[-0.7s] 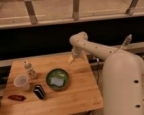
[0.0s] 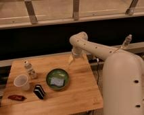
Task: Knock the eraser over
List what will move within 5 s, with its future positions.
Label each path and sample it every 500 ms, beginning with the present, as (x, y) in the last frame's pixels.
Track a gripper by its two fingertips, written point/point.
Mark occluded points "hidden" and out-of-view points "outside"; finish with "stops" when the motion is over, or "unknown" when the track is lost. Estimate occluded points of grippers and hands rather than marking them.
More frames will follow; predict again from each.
robot's right gripper: (70, 64)/(82, 60) (70, 64)/(82, 60) (71, 64)/(80, 61) (75, 63)/(77, 62) (66, 68)/(66, 68) (58, 71)/(59, 70) (59, 72)/(60, 71) (59, 72)/(60, 71) (57, 74)/(58, 74) (53, 81)/(54, 80) (52, 85)/(53, 84)

